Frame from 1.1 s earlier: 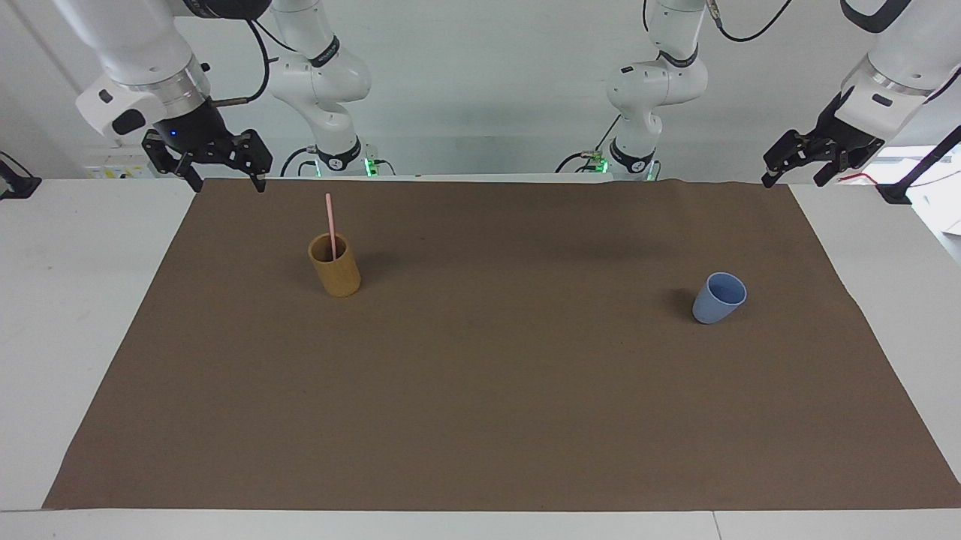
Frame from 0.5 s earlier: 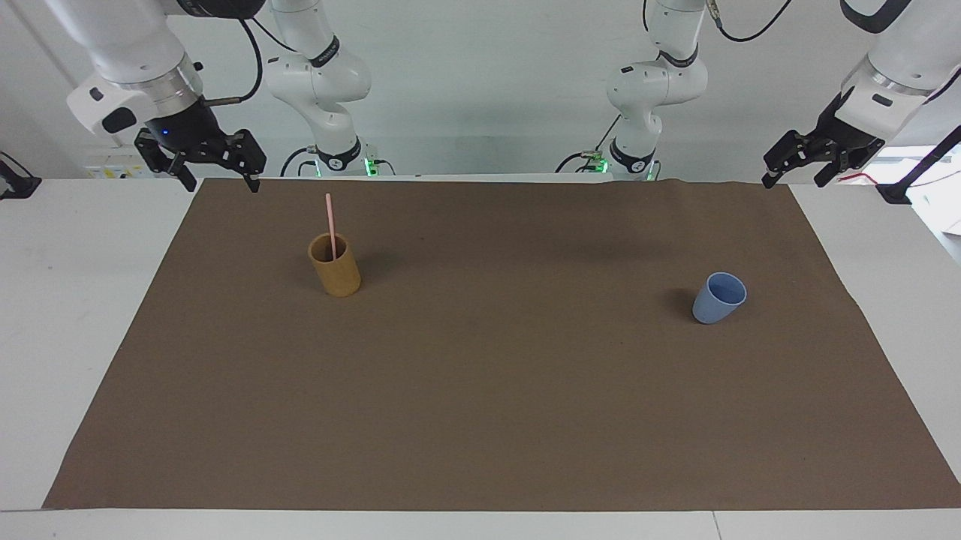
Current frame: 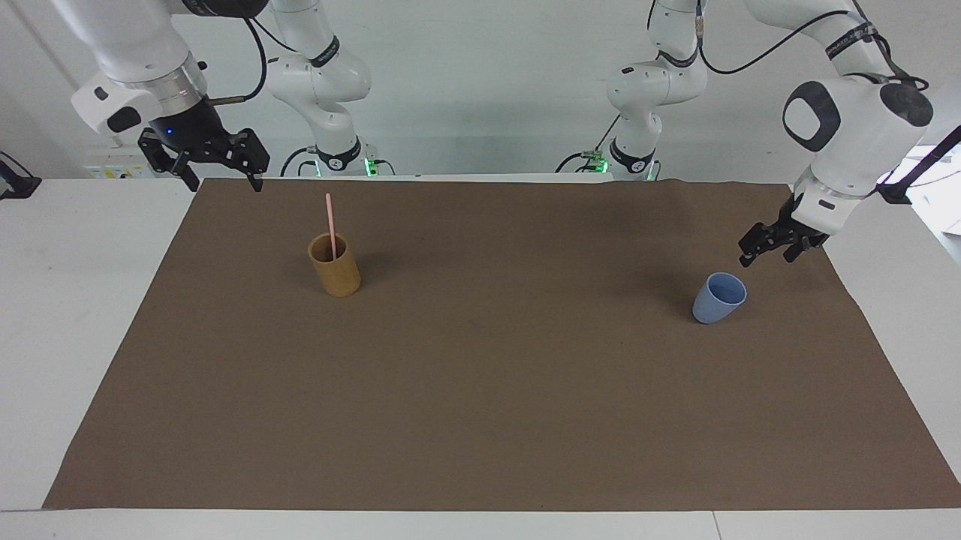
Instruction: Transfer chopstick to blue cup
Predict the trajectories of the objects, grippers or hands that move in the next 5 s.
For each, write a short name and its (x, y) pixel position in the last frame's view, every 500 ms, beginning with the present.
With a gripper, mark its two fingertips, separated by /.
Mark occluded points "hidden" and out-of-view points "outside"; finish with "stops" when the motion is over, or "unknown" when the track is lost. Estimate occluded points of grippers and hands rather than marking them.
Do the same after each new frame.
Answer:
blue cup: (719, 297) (719, 297) (703, 303) (633, 296) (540, 281) (532, 276) stops
pink chopstick: (333, 241) (333, 241) (333, 241) (333, 241) (333, 241) (333, 241) (333, 241) (333, 241) (334, 241) (331, 235) (322, 204)
robot's left gripper: (748, 260)/(789, 255) (733, 288)/(762, 281) (737, 293)/(738, 292) (604, 282)/(605, 282) (542, 276)/(549, 272) (572, 276)/(602, 256) (741, 251)/(782, 239) (760, 236)/(806, 228) (763, 223)/(810, 216) stops
robot's right gripper: (199, 188)/(258, 188) (202, 187)/(260, 187) (210, 186)/(267, 185) (252, 194)/(303, 191) (279, 214)/(325, 212) (308, 225)/(350, 223) (312, 221)/(350, 221) (318, 218)/(345, 218) (330, 215)/(337, 215) (328, 206)/(332, 206) (306, 159)/(310, 159)

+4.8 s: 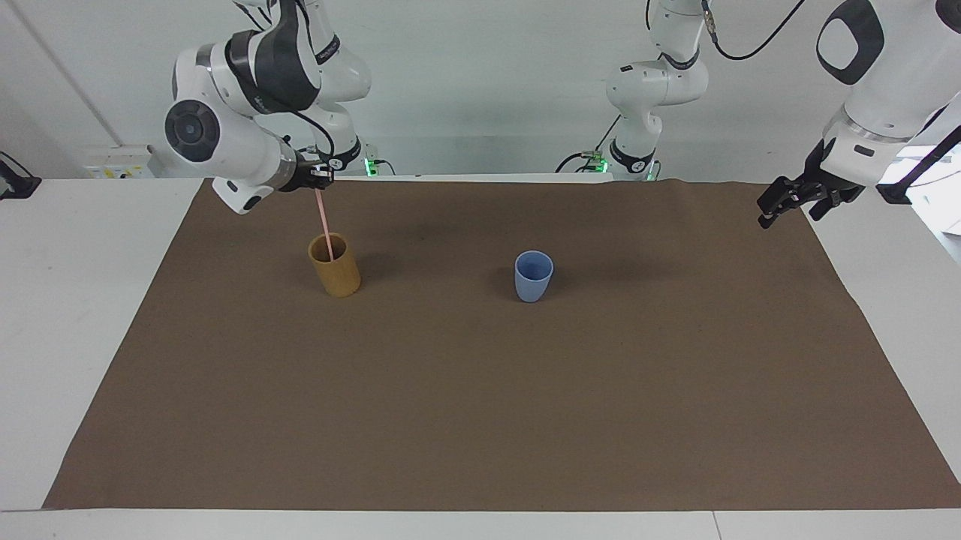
pink chopstick: (324, 224) (324, 184) (454, 180) (503, 198) (544, 219) (541, 230) (544, 247) stops
robot's right gripper: (317, 184)/(321, 184) (316, 136)/(320, 136) (466, 130)/(470, 131) (535, 144)/(538, 145) (555, 178)/(559, 179) (555, 190)/(558, 191) (550, 192)/(561, 197) (514, 180)/(552, 196) (357, 199)/(405, 204) (226, 182)/(281, 185) (188, 173)/(244, 173)

